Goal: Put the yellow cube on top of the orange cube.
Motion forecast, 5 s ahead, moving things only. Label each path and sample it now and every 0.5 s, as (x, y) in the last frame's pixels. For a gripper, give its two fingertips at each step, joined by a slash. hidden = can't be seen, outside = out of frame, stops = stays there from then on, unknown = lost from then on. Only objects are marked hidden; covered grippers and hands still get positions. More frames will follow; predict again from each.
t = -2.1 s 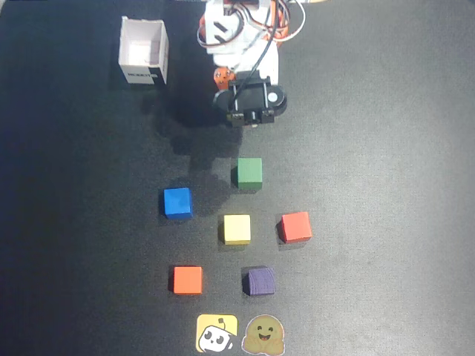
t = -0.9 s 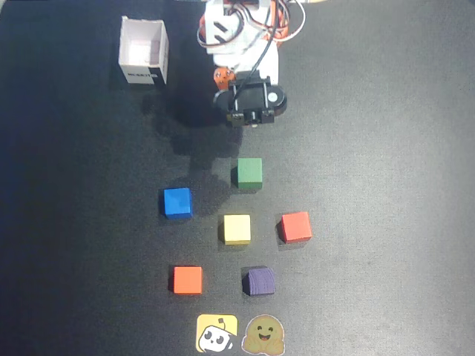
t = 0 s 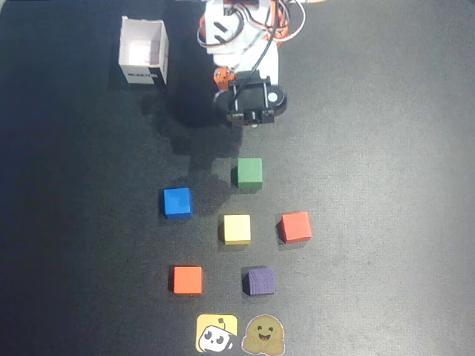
gripper: (244, 132)/(244, 132) (244, 132)/(244, 132) (244, 132)/(244, 132) (244, 132)/(244, 132) (244, 132)/(244, 132) (248, 150)/(248, 141) (249, 219)/(251, 204) (250, 243)/(252, 217) (250, 243)/(252, 217) (249, 239)/(252, 217) (249, 238)/(251, 224)

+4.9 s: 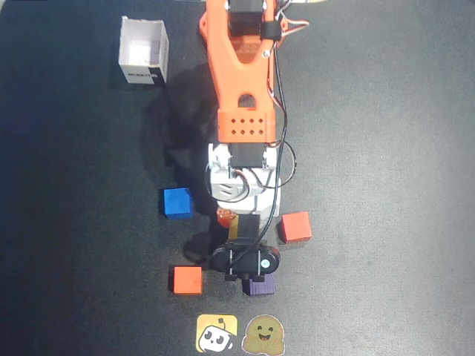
yellow cube: (241, 228) (242, 223) (245, 221) hidden hidden hidden (190, 266) (189, 270) (188, 270) (183, 272) (183, 274)
gripper: (249, 238)/(251, 224) (249, 237)/(251, 223) (256, 237)/(257, 223) (219, 269)/(224, 256) (188, 285)/(193, 271) (193, 280)/(197, 266) (193, 279)/(198, 265) (193, 279)/(198, 265) (193, 281)/(198, 267) (187, 289)/(192, 276) (187, 289)/(193, 275)

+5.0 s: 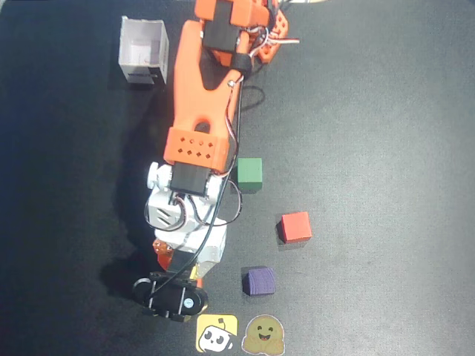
gripper: (187, 289)/(193, 275) (188, 289)/(194, 276) (192, 287)/(197, 273) (192, 286)/(197, 272) (192, 287)/(198, 272) (192, 289)/(199, 270) (194, 290)/(201, 268) (197, 276)/(204, 255) (218, 208)/(219, 207) (243, 150)/(243, 150) (244, 133)/(244, 133)

